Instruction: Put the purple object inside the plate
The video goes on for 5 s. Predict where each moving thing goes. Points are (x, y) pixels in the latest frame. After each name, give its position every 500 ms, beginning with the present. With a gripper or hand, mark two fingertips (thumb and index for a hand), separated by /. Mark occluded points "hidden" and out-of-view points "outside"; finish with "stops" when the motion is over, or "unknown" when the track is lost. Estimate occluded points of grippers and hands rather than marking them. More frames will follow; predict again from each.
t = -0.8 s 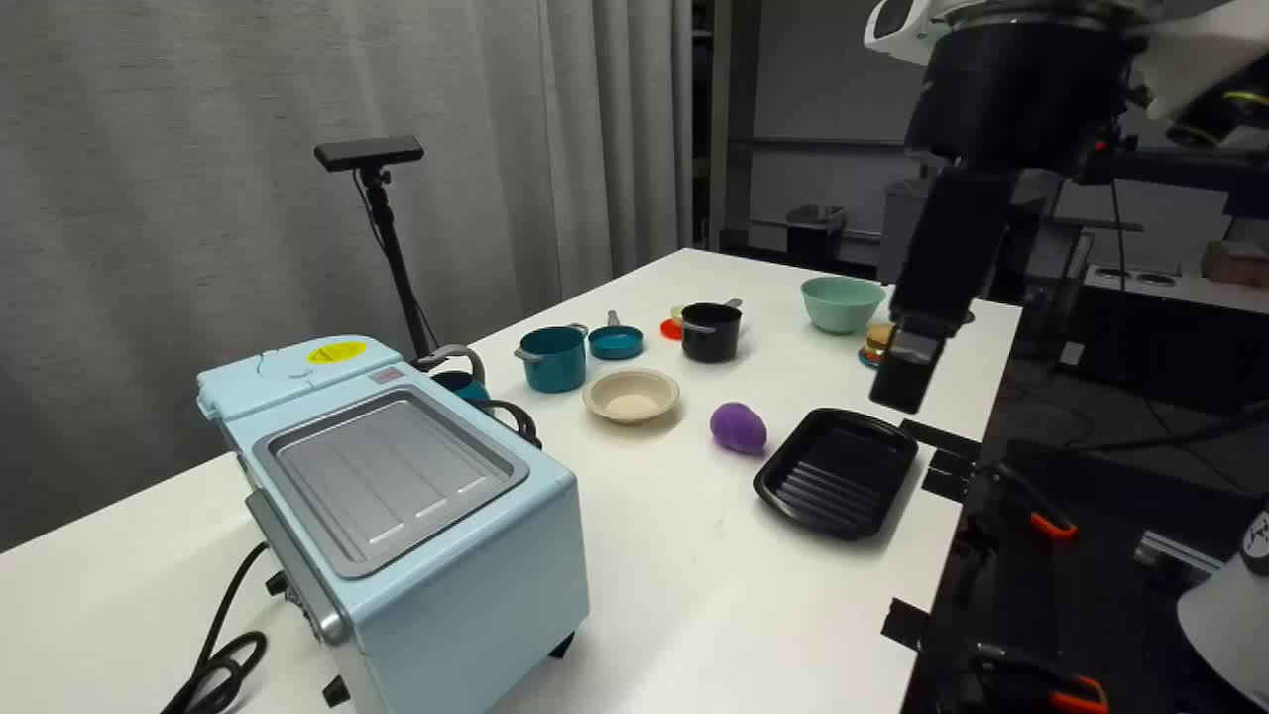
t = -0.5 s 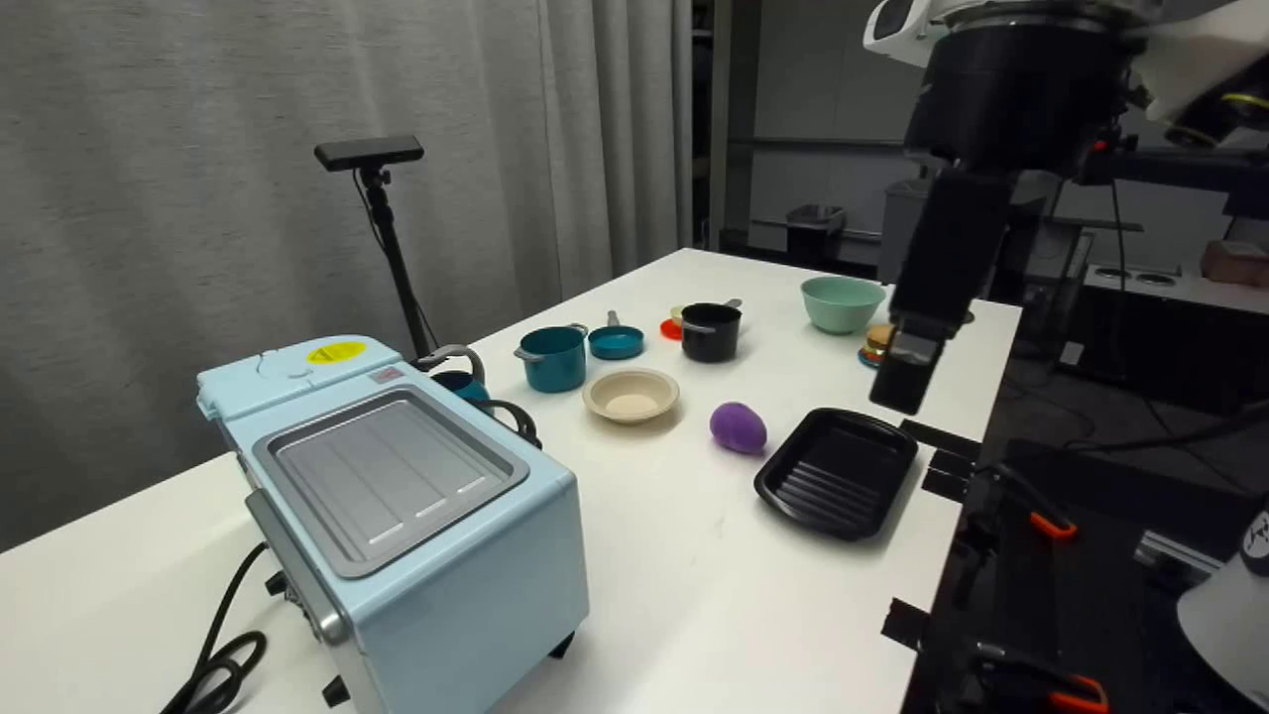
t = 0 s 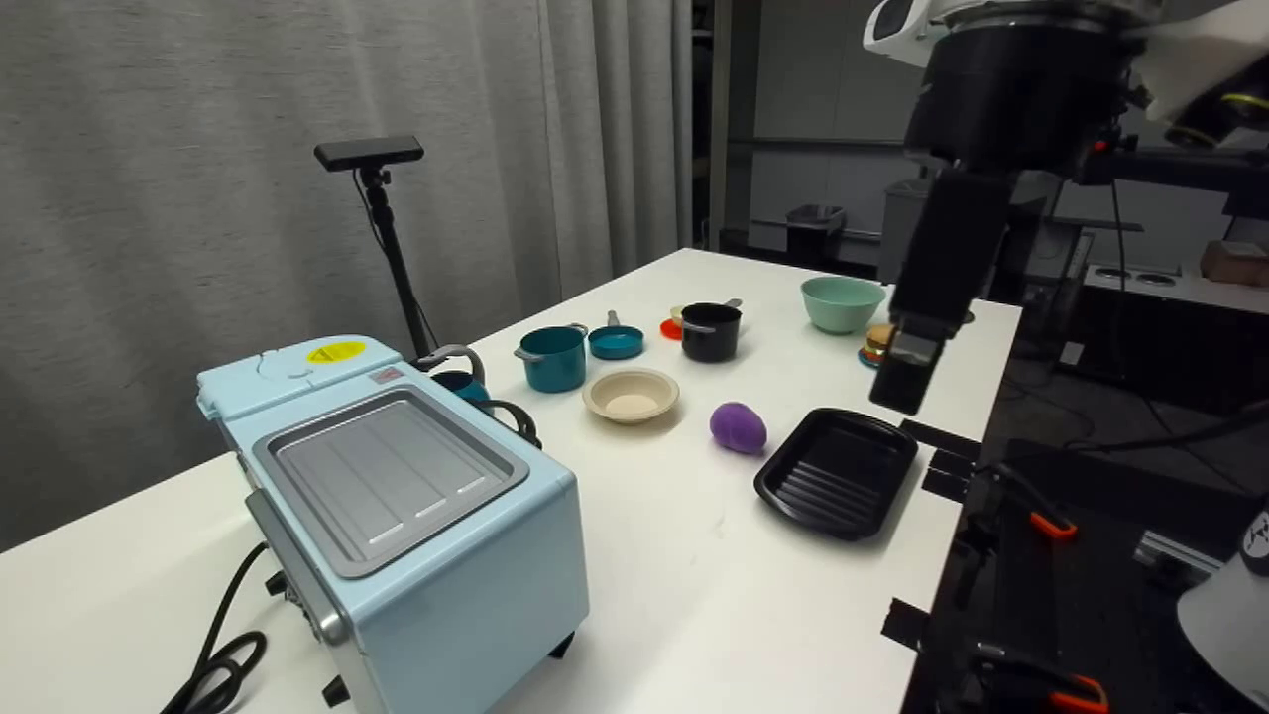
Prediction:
purple plush toy: (738, 426) (738, 426) (738, 426) (738, 426) (738, 426) (738, 426) (738, 426) (739, 428) (722, 425) (687, 386) (652, 352)
black robot gripper: (892, 407)/(932, 367) (846, 388)/(889, 358) (773, 371)/(818, 348) (748, 379)/(792, 356) (741, 395)/(781, 371) (733, 411)/(771, 386) (730, 413)/(769, 387) (720, 448)/(758, 420) (708, 440)/(731, 422) (674, 398)/(696, 384) (640, 362)/(662, 350)
human hand: outside outside outside outside outside outside outside (1255, 321)/(1237, 333) outside outside (1168, 257)/(1135, 280)

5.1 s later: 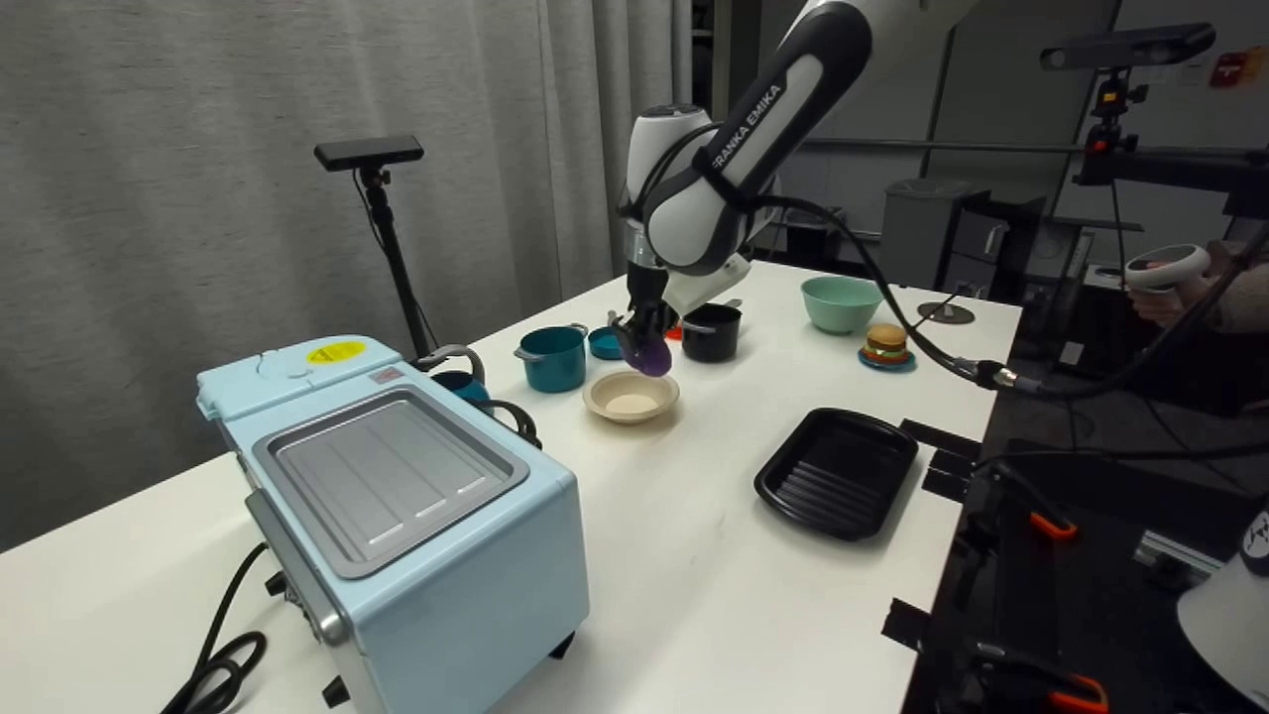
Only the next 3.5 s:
purple plush toy: (646, 351) (643, 380) (646, 393) stops
black robot gripper: (634, 361)/(656, 349) (631, 390)/(653, 378) (634, 403)/(656, 391) (621, 394)/(659, 373) (629, 381)/(671, 358) (641, 373)/(683, 351) stops
human hand: (1162, 268)/(1128, 292) (1140, 298)/(1110, 317) (1170, 280)/(1136, 290) outside outside outside outside outside

